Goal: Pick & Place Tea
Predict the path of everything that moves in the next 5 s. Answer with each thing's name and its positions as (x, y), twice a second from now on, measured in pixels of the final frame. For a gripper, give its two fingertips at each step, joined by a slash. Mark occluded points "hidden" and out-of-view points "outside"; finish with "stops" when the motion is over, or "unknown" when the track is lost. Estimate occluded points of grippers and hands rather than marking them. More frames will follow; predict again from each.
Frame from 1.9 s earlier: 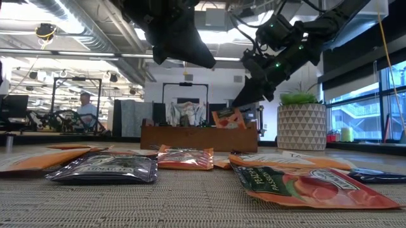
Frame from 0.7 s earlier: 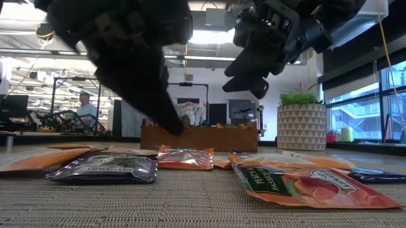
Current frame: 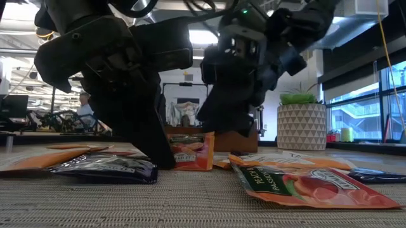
orange peach tea packet: (187, 151) (187, 151) (187, 150) (194, 133) (211, 91) (223, 97) (235, 115) (234, 120) (232, 135) (232, 135) hidden
robot's left gripper: (171, 170)/(171, 170) (172, 170)/(172, 170) (173, 170)/(173, 170) (173, 151)/(173, 151) (195, 54)/(195, 53) (196, 59)/(196, 59) (196, 60)/(196, 60) (191, 67)/(191, 66) (182, 100)/(182, 100) (164, 149)/(164, 149) (165, 153)/(165, 153)
robot's right gripper: (198, 118)/(202, 134) (203, 123)/(206, 140) (205, 128)/(205, 132) (206, 128)/(206, 128) (220, 75)/(220, 75) (245, 98)/(245, 98) (246, 108)/(246, 108) (242, 107)/(242, 108) (230, 80)/(232, 91) (220, 96)/(224, 109) (210, 131)/(219, 146)

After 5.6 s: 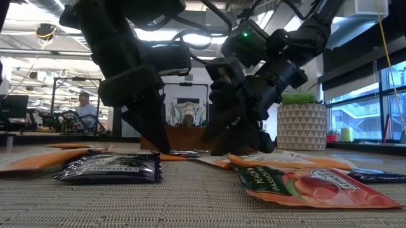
dark purple tea packet: (181, 153) (181, 153) (180, 143) (181, 99) (199, 96) (205, 113) (202, 118) (201, 119) (200, 127) stops
robot's left gripper: (166, 153)/(167, 153) (167, 152)/(167, 152) (167, 143)/(167, 143) (179, 67)/(179, 67) (173, 57)/(173, 57) (172, 57)/(172, 57) (172, 57)/(172, 57) (172, 57)/(172, 57) (171, 72)/(171, 72) (183, 127)/(184, 127) (262, 103)/(263, 102)
robot's right gripper: (203, 140)/(213, 155) (204, 141)/(211, 151) (207, 145)/(207, 146) (201, 87)/(201, 87) (218, 91)/(218, 91) (219, 111)/(219, 111) (216, 113)/(216, 113) (215, 113)/(216, 113) (209, 104)/(210, 107) (221, 101)/(220, 106) (284, 118)/(282, 125)

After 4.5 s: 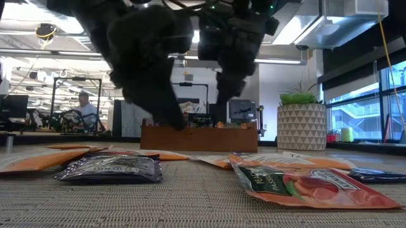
white and orange Tazo tea packet: (311, 158) (311, 158) (311, 159) (311, 162) (311, 163) (311, 162) (306, 157) (294, 146) (253, 87) (199, 84) (169, 104)
white and orange Tazo tea packet: (284, 161) (284, 161) (283, 162) (278, 162) (270, 163) (266, 163) stops
orange peach tea packet: (310, 185) (310, 185) (310, 185) (311, 184) (320, 179) (324, 177) (323, 179) (321, 183) stops
robot's left gripper: (183, 127)/(184, 127) (262, 103)/(263, 102) (299, 135)/(300, 135) (295, 159)/(296, 159) (292, 163)/(293, 163) (291, 164)/(291, 164) (290, 165)/(291, 165) (286, 144)/(287, 144) (226, 49)/(226, 48) (166, 14)/(166, 14) (140, 43)/(140, 43)
robot's right gripper: (221, 101)/(220, 106) (284, 118)/(282, 125) (317, 143)/(316, 150) (311, 132)/(309, 142) (320, 133)/(321, 157) (326, 139)/(326, 157) (324, 156)/(324, 158) (315, 148)/(315, 148) (266, 63)/(266, 63) (201, 54)/(201, 54) (180, 95)/(180, 95)

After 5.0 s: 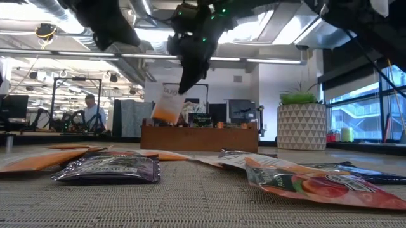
white and orange Tazo tea packet: (169, 104) (173, 118) (169, 122) (168, 130) stops
robot's left gripper: (140, 43)/(140, 43) (138, 46)/(138, 46) (140, 47)/(140, 47) (136, 52)/(136, 52) (141, 72)/(141, 72) (147, 83)/(147, 82) (195, 91)/(195, 91) (241, 127)/(242, 126) (258, 106)/(258, 106) (241, 125)/(241, 125) (226, 142)/(226, 141)
robot's right gripper: (180, 95)/(180, 95) (184, 106)/(184, 106) (178, 104)/(179, 104) (180, 97)/(180, 98) (182, 86)/(182, 88) (194, 105)/(193, 107) (223, 95)/(222, 98) (274, 113)/(270, 118) (265, 107)/(261, 112) (270, 108)/(259, 124) (266, 126)/(248, 150)

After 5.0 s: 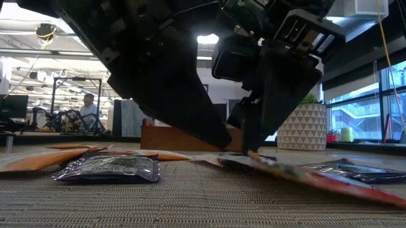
white and orange Tazo tea packet: (265, 166) (274, 165) (278, 165) (301, 164) (301, 162) (300, 160) (298, 157) (297, 155) (290, 151) (239, 74) (204, 70)
orange peach tea packet: (324, 180) (330, 186) (332, 186) (354, 191) (358, 191) (359, 192) (359, 192) (362, 196) (352, 196) stops
dark purple tea packet: (110, 168) (120, 168) (120, 168) (148, 170) (150, 170) (150, 170) (150, 170) (150, 170) (144, 168) stops
robot's left gripper: (226, 142)/(226, 141) (229, 168)/(230, 168) (239, 153)/(240, 153) (252, 176)/(253, 176) (250, 179)/(251, 179) (249, 180)/(250, 180) (249, 180)/(250, 180) (249, 180)/(250, 180) (241, 150)/(242, 150) (216, 21)/(217, 20) outside
robot's right gripper: (266, 126)/(248, 150) (267, 120)/(251, 145) (271, 127)/(256, 150) (277, 121)/(266, 145) (285, 123)/(274, 148) (290, 131)/(278, 155) (285, 117)/(273, 144) (273, 132)/(270, 140) (269, 136)/(269, 137) (232, 47)/(232, 47) (202, 17)/(202, 17)

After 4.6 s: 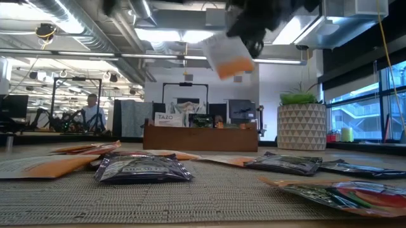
white and orange Tazo tea packet: (227, 54) (198, 74) (169, 94) (169, 103) (169, 112) (169, 120) (169, 124) (168, 129) (167, 132) stops
robot's left gripper: outside outside outside outside outside outside outside outside outside (262, 47)/(263, 46) (293, 133)/(293, 132)
robot's right gripper: (227, 35)/(226, 35) (198, 23)/(198, 24) (175, 86)/(175, 86) (177, 106)/(177, 106) (176, 106)/(177, 106) (175, 106)/(176, 106) (176, 106)/(176, 106) (176, 102)/(180, 106) (228, 64)/(226, 75) (300, 98)/(293, 113) (297, 109)/(292, 123)

